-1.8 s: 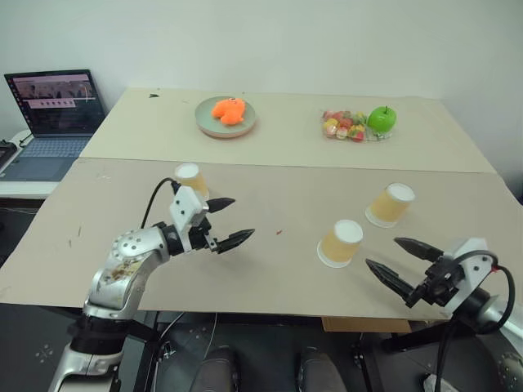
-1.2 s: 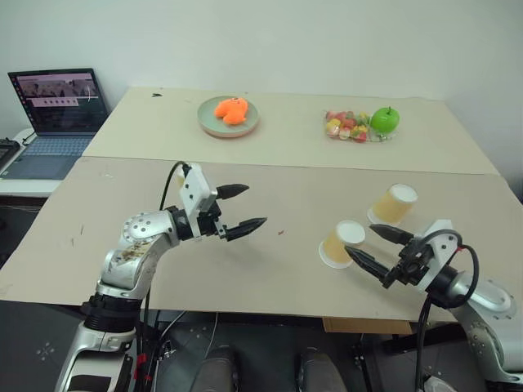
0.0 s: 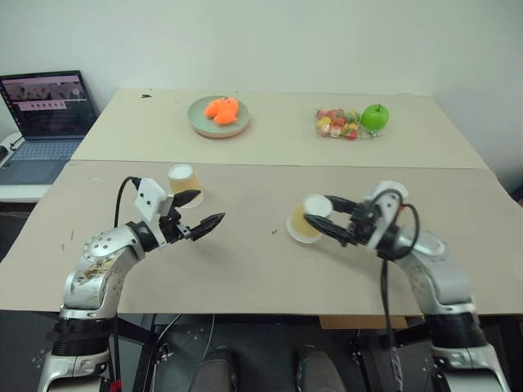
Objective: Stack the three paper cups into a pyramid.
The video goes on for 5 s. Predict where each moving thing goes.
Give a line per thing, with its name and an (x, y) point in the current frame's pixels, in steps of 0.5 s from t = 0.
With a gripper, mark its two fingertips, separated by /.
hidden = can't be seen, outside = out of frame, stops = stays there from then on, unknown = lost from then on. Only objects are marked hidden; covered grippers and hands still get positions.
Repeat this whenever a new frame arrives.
yellow paper cup: (309, 219) (260, 216) (245, 213) (251, 212) stops
yellow paper cup: hidden (387, 203) (388, 203) (391, 203) (389, 202) (387, 201) (386, 197) (384, 197) (365, 188) (329, 196) (290, 213)
left gripper: (201, 191)/(225, 213) (190, 194)/(217, 215) (195, 189)/(222, 211) (229, 175)/(252, 201) (269, 170)/(286, 204) (288, 176)/(301, 215) (287, 181)/(299, 220) (283, 176)/(298, 212) (243, 183)/(263, 211) (216, 184)/(239, 208) (211, 180)/(236, 203)
right gripper: (321, 197)/(303, 215) (268, 192)/(254, 214) (266, 181)/(253, 203) (352, 159)/(330, 175) (438, 172)/(404, 180) (431, 203)/(396, 209) (416, 194)/(385, 200) (400, 184)/(373, 189) (380, 174)/(356, 180) (342, 179)/(323, 193) (299, 194)/(284, 215)

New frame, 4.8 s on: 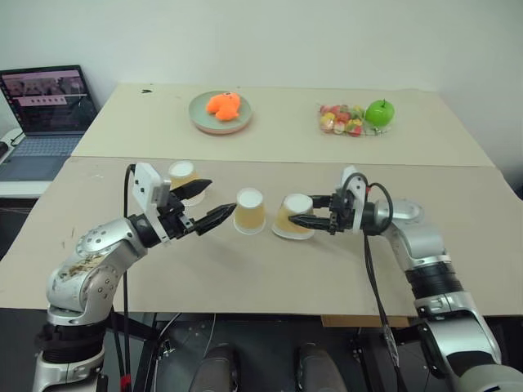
yellow paper cup: (293, 216) (285, 209) (288, 213) (289, 214) (289, 214) (288, 214) (287, 214) (282, 213) (280, 212) (285, 212) (285, 212)
left gripper: (212, 181)/(237, 204) (209, 178)/(235, 200) (210, 171)/(236, 192) (211, 165)/(237, 183) (214, 160)/(239, 176) (213, 161)/(238, 178) (211, 163)/(237, 180) (198, 165)/(224, 182) (170, 158)/(200, 172) (143, 158)/(178, 164) (159, 159)/(192, 167)
right gripper: (302, 197)/(288, 218) (293, 190)/(279, 211) (303, 185)/(291, 204) (317, 180)/(307, 197) (344, 193)/(328, 208) (330, 194)/(314, 211) (321, 193)/(306, 211) (324, 189)/(310, 207) (341, 176)/(327, 196) (318, 171)/(308, 196) (321, 177)/(310, 202)

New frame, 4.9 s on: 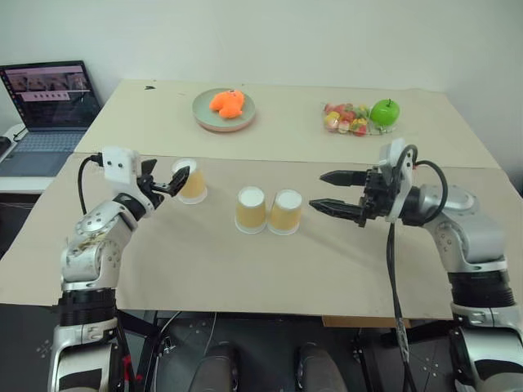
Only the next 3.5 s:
yellow paper cup: (190, 181) (190, 181) (193, 177) (211, 171) (268, 169) (272, 176) stops
left gripper: (157, 159)/(190, 167) (170, 159)/(200, 167) (178, 155)/(207, 163) (199, 150)/(224, 161) (262, 142)/(281, 168) (263, 139)/(281, 163) (234, 87)/(258, 107) (199, 82)/(226, 96)
right gripper: (320, 177)/(309, 203) (326, 176)/(314, 200) (330, 175)/(317, 200) (333, 180)/(320, 206) (335, 202)/(325, 231) (340, 210)/(329, 238) (342, 206)/(330, 234) (346, 203)/(332, 227)

